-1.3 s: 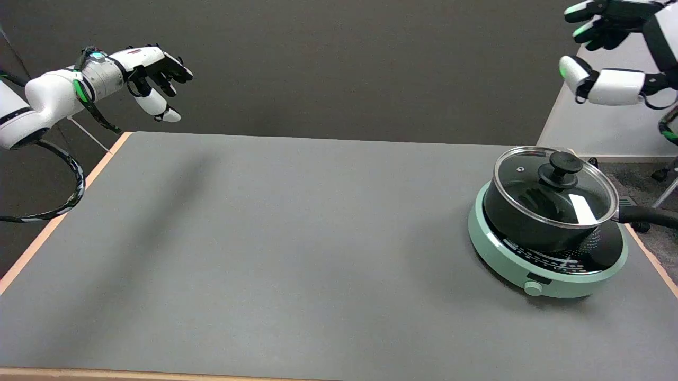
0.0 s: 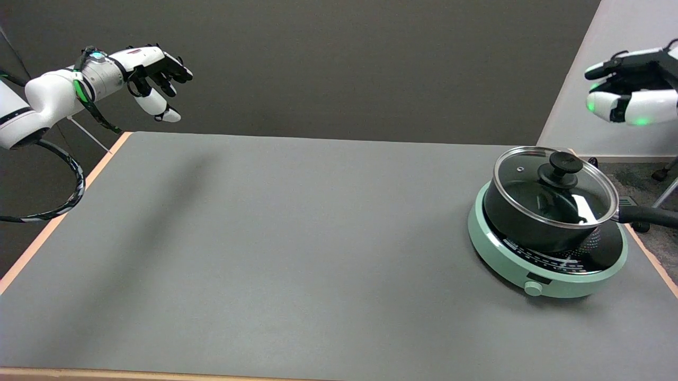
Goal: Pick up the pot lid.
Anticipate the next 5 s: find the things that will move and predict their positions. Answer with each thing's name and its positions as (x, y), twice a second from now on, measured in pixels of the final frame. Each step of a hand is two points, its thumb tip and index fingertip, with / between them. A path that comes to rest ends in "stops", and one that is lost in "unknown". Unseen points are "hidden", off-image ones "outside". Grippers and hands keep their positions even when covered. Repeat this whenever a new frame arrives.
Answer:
right robot hand: (590, 99)/(587, 74) (576, 98)/(566, 62) (574, 130)/(557, 91) (574, 158)/(552, 115) (578, 171)/(556, 131) (573, 173)/(551, 136) (565, 175)/(544, 141) (561, 177)/(538, 145) (560, 178)/(540, 149) (562, 179)/(546, 154) (562, 179)/(549, 156)

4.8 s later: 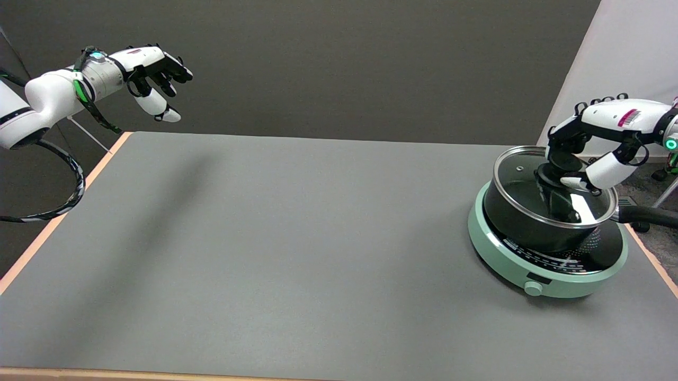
glass pot lid with black knob: (557, 185) (556, 184) (554, 185) (554, 184) (554, 184) (553, 181) (554, 179) (554, 178) (551, 170) (548, 155) (523, 131)
right robot hand: (563, 180)/(549, 157) (560, 179)/(549, 156) (551, 182)/(548, 157) (550, 181)/(549, 157) (550, 181)/(544, 156) (552, 180)/(543, 153) (556, 180)/(547, 152) (556, 179)/(550, 152) (557, 173)/(547, 144) (558, 160)/(540, 127) (538, 135)/(522, 101)

